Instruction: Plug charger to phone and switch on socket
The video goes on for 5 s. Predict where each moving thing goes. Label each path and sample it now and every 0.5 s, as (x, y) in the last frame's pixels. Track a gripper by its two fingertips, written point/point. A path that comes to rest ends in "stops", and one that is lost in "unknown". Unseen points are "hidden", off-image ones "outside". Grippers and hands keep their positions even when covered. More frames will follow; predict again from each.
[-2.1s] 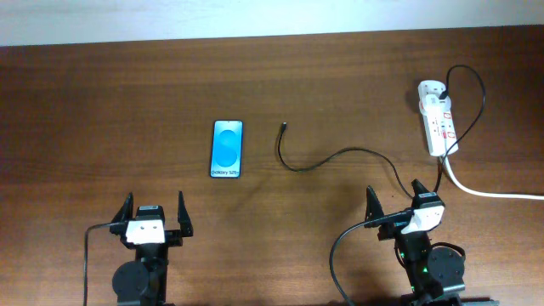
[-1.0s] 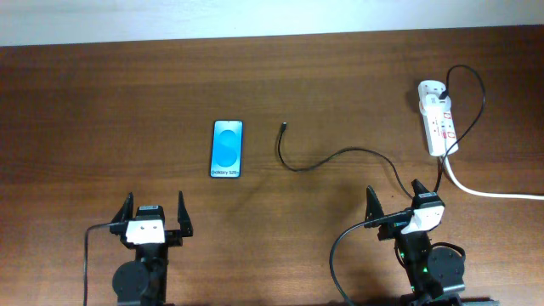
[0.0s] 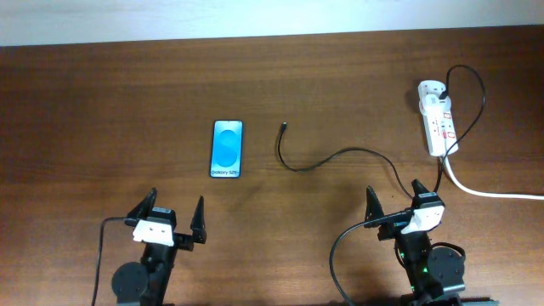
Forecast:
blue-screen Galaxy phone: (226, 149) (226, 149) (226, 149) (226, 149) (226, 149) (226, 149) (226, 149) (226, 149) (226, 150) (226, 147) (225, 135)
robot's left gripper: (156, 190)/(200, 197) (161, 150)/(208, 164) (232, 119)/(272, 136) (236, 131)/(273, 140) (209, 136)/(247, 133) (212, 144)/(248, 143) (212, 147)/(248, 146) (212, 147)/(246, 146) (216, 147)/(241, 147) (215, 146)/(241, 147) (214, 133)/(241, 133)

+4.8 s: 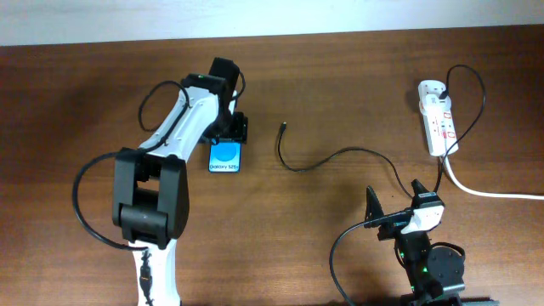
blue-screen Galaxy phone: (225, 142) (224, 124) (227, 120) (226, 124) (220, 130) (225, 150) (239, 155) (246, 152) (244, 147) (248, 146) (250, 141)
robot's left gripper: (214, 140)/(241, 141) (213, 123)/(240, 123) (219, 120)/(247, 117) (216, 122)/(245, 118) (204, 122)/(235, 118) (213, 147)/(242, 143) (229, 155)/(254, 145) (242, 162)/(257, 137) (242, 158)/(252, 129) (247, 158)/(253, 128) (248, 157)/(249, 125)

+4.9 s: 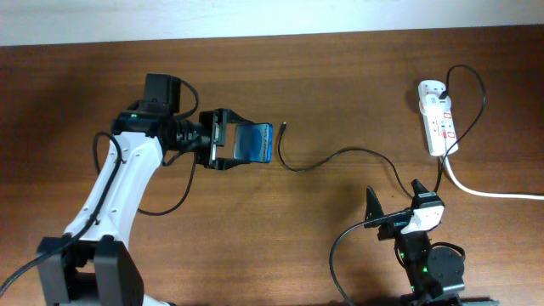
robot's left gripper: (249, 158)/(252, 126) (249, 157)/(249, 124) (249, 157)/(248, 124) (249, 157)/(248, 124) (249, 157)/(248, 124) (249, 157)/(248, 124) (249, 157)/(248, 124) (249, 157)/(248, 124) (243, 157)/(241, 125) stops
robot's right gripper: (370, 188)/(413, 181) (370, 188)/(413, 181) (370, 188)/(413, 181) (370, 188)/(413, 181) (370, 188)/(413, 181) (370, 188)/(413, 181) (370, 188)/(413, 181) (370, 188)/(413, 181) (371, 187)/(414, 181) (365, 190)/(406, 181) (345, 172)/(382, 161)

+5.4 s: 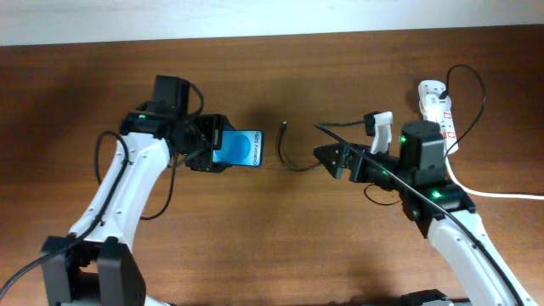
blue-screen Galaxy phone: (231, 147) (242, 155) (252, 161) (258, 164) (263, 166) (272, 160) (293, 145) (300, 115) (302, 86) (302, 89) (272, 90)
robot's left gripper: (229, 162)/(232, 132) (231, 168)/(237, 139) (247, 175)/(255, 146) (249, 177)/(257, 148) (256, 178)/(264, 149) (255, 182)/(266, 145) (263, 149)/(282, 114) (274, 81)/(284, 50) (304, 84)/(311, 64) (297, 86)/(300, 77) (296, 84)/(297, 83)
robot's right gripper: (316, 151)/(339, 154) (270, 159)/(287, 160) (271, 162)/(282, 165) (268, 166)/(278, 168) (270, 166)/(276, 167) (270, 166)/(272, 167) (300, 144)/(300, 144) (339, 81)/(339, 81) (313, 85)/(313, 85) (307, 94)/(307, 95) (309, 84)/(304, 104)

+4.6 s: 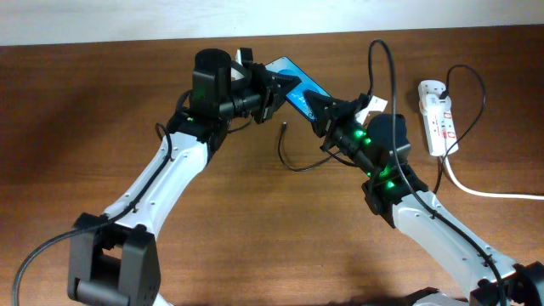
blue-screen Galaxy phone: (300, 91) (265, 90) (235, 92) (209, 95) (203, 96) (203, 96) (217, 99) (241, 108) (251, 113) (252, 110) (257, 111)
black charger cable: (388, 153) (388, 153) (388, 153) (388, 153) (388, 153) (389, 148) (399, 149) (394, 157) (383, 161) (378, 159) (377, 159)
robot's left gripper: (297, 83)/(298, 81) (291, 85)/(291, 84) (232, 91)/(232, 91) (206, 88)/(206, 88) (206, 88)/(206, 88) (206, 88)/(206, 88) (208, 88)/(208, 88) (252, 100)/(252, 100) (254, 104)/(254, 103) (255, 102)/(255, 101) (261, 104)/(261, 103)
robot's right gripper: (307, 96)/(306, 96) (310, 80)/(305, 107) (325, 137)/(342, 152) (287, 103)/(302, 108) (274, 130)/(285, 134) (280, 114)/(281, 114) (318, 110)/(318, 110) (316, 172)/(316, 172) (280, 170)/(280, 170) (268, 171)/(268, 171) (267, 170)/(267, 170)

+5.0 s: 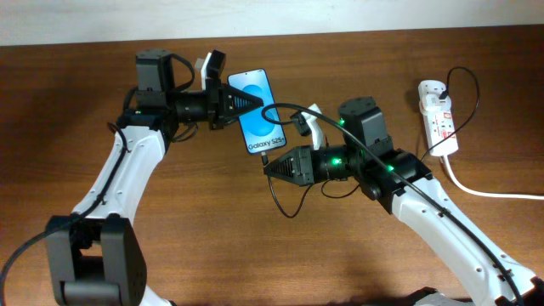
robot's left gripper: (261, 104)/(261, 103) (262, 104)/(262, 104) (262, 104)/(262, 103) (250, 101)/(250, 101) (253, 100)/(253, 100) (255, 101)/(255, 101) (260, 102)/(260, 101) (256, 101)/(256, 101) stops
robot's right gripper: (267, 170)/(267, 170) (267, 170)/(267, 170) (268, 169)/(269, 169) (276, 164)/(276, 164) (270, 169)/(270, 169) (270, 168)/(270, 168) (270, 168)/(270, 168) (269, 172)/(269, 172) (265, 170)/(265, 170) stops

